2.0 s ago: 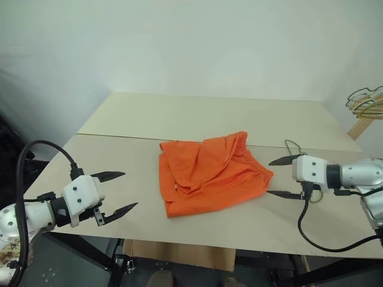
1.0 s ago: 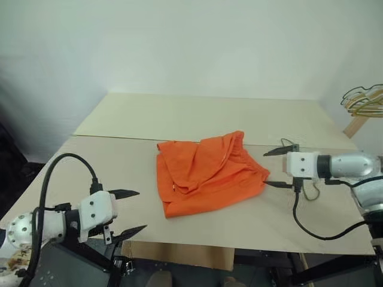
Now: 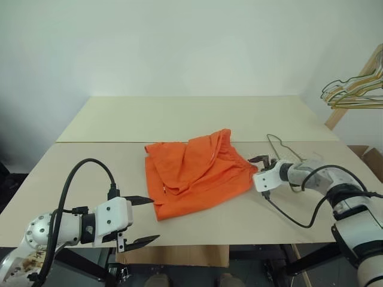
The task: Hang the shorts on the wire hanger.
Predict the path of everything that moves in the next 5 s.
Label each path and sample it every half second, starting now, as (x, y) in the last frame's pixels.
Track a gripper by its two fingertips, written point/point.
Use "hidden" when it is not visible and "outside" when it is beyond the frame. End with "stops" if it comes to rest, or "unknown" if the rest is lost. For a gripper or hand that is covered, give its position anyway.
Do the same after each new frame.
orange shorts: (195, 175) (195, 175) (195, 175) (193, 174) (193, 172) (184, 177) (203, 100) (197, 106) (187, 163) (183, 176) (183, 185)
green wire hanger: (289, 160) (290, 161) (290, 160) (287, 160) (285, 159) (287, 160) (294, 156) (290, 157) (284, 158) stops
left gripper: (154, 201)/(160, 235) (153, 206)/(156, 240) (162, 194)/(168, 222) (171, 199)/(174, 214) (169, 206)/(170, 209) (132, 198)/(132, 201) (156, 63)/(157, 65) (130, 88)/(132, 91) (142, 191)/(141, 194) (136, 220)/(137, 223) (136, 238)/(138, 242)
right gripper: (247, 160)/(254, 182) (248, 174)/(250, 177) (248, 173)/(250, 176) (247, 172)/(248, 175) (245, 170)/(247, 173) (245, 187)/(245, 191) (266, 60)/(264, 63) (258, 93)/(257, 96) (245, 176)/(245, 180) (244, 193)/(245, 197) (249, 204)/(250, 208)

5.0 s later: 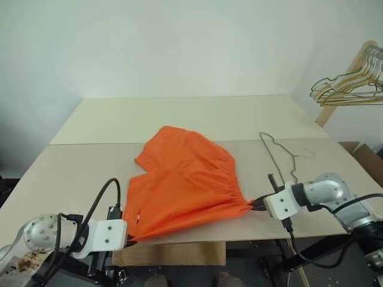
orange shorts: (183, 185) (179, 191) (179, 191) (177, 192) (175, 193) stops
green wire hanger: (282, 157) (281, 157) (282, 157) (280, 157) (276, 156) (260, 148) (229, 109) (184, 113) (189, 110) (186, 109) (183, 105)
left gripper: (136, 238)/(138, 242) (120, 221)/(117, 247) (134, 173)/(136, 210) (157, 178)/(160, 213) (167, 181)/(170, 216) (171, 174)/(175, 203) (171, 134)/(177, 133) (176, 110)/(180, 106) (169, 108)/(171, 105) (172, 109)/(174, 106) (162, 108)/(164, 106)
right gripper: (249, 204)/(250, 208) (263, 198)/(274, 225) (267, 157)/(262, 157) (265, 159)/(261, 161) (267, 167)/(263, 169) (263, 165)/(260, 167) (238, 139)/(237, 141) (207, 152)/(206, 155) (210, 148)/(209, 151) (215, 143)/(202, 163) (232, 161)/(234, 178)

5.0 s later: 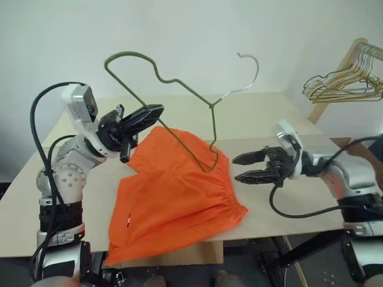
green wire hanger: (183, 105) (183, 97) (181, 97) (181, 99) (193, 103) (250, 135) (281, 197) (282, 206) (274, 200) (260, 196) (260, 198)
left gripper: (162, 108)/(164, 106) (162, 100)/(163, 98) (158, 100)/(160, 98) (159, 104)/(161, 103) (165, 123)/(169, 133) (175, 166)/(180, 191) (176, 184)/(172, 214) (169, 194)/(163, 225) (170, 195)/(164, 226) (170, 199)/(165, 230) (169, 199)/(164, 230)
right gripper: (232, 161)/(234, 178) (203, 166)/(203, 181) (206, 160)/(207, 171) (208, 161)/(208, 164) (217, 163)/(218, 166) (264, 183)/(265, 186) (304, 236)/(305, 238) (307, 246)/(309, 249) (298, 239)/(299, 241) (283, 231)/(284, 234) (286, 233)/(287, 236)

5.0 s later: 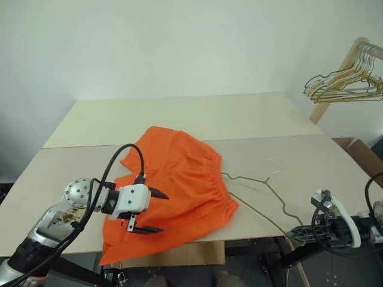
orange shorts: (169, 193) (169, 193) (169, 193) (170, 191) (172, 189) (176, 187) (168, 188) (162, 193) (159, 196) (159, 197) (158, 199)
green wire hanger: (260, 198) (248, 193) (241, 185) (235, 174) (230, 164) (224, 154) (208, 153) (198, 157) (194, 159) (193, 161) (191, 163)
left gripper: (169, 199)/(164, 230) (170, 199)/(165, 230) (170, 199)/(165, 229) (171, 199)/(166, 230) (172, 200)/(168, 230) (188, 155)/(191, 185) (175, 118)/(177, 145) (168, 126)/(166, 145) (167, 139)/(164, 152) (167, 145)/(166, 154) (166, 152)/(167, 156)
right gripper: (286, 233)/(287, 236) (271, 226)/(272, 228) (263, 215)/(264, 218) (253, 204)/(254, 206) (245, 193)/(246, 195) (242, 188)/(242, 190) (234, 186)/(235, 188) (228, 187)/(228, 189) (225, 188)/(226, 190) stops

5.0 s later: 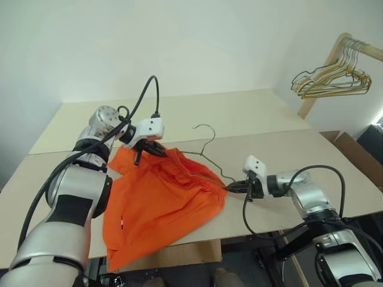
orange shorts: (158, 199) (157, 199) (155, 200) (155, 200) (155, 200) (156, 200) (155, 200) (155, 201) (154, 200) (152, 199) (149, 194)
green wire hanger: (191, 163) (190, 162) (189, 162) (189, 162) (189, 162) (189, 162) (188, 164) (187, 165) (187, 162) (186, 154) (190, 140)
left gripper: (166, 152)/(167, 156) (167, 149)/(168, 160) (167, 146)/(168, 164) (167, 148)/(168, 164) (167, 153)/(167, 163) (166, 159)/(167, 163) (169, 152)/(170, 162) (168, 157)/(170, 161) (168, 155)/(170, 159) (167, 152)/(169, 155) (169, 138)/(171, 141)
right gripper: (224, 187)/(224, 190) (223, 186)/(223, 189) (222, 186)/(222, 188) (222, 185)/(222, 187) (222, 184)/(223, 187) (223, 184)/(224, 186) (221, 186)/(222, 188) (221, 186)/(221, 188) (231, 180)/(228, 185) (256, 164)/(246, 176) (235, 187)/(224, 193)

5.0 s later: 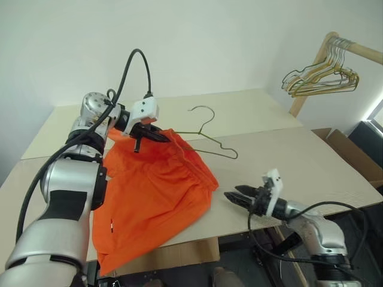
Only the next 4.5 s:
orange shorts: (149, 194) (149, 192) (149, 191) (158, 189) (174, 185) (181, 187) (187, 182) (193, 171) (203, 161) (203, 164)
green wire hanger: (190, 140) (189, 136) (190, 133) (188, 132) (180, 137) (175, 145) (174, 146) (176, 142) (180, 130) (182, 135)
left gripper: (169, 138)/(171, 141) (168, 135)/(170, 138) (168, 133)/(170, 136) (165, 132)/(166, 135) (156, 136)/(157, 139) (148, 142)/(150, 146) (146, 143)/(148, 146) (147, 142)/(149, 145) (156, 136)/(157, 139) (157, 141)/(159, 143)
right gripper: (235, 187)/(224, 193) (216, 187)/(205, 193) (207, 187)/(203, 190) (212, 180)/(211, 181) (228, 165)/(227, 167) (233, 158)/(232, 160) (233, 146)/(232, 149) (223, 133)/(222, 136) (215, 124)/(214, 127) (217, 124)/(215, 139)

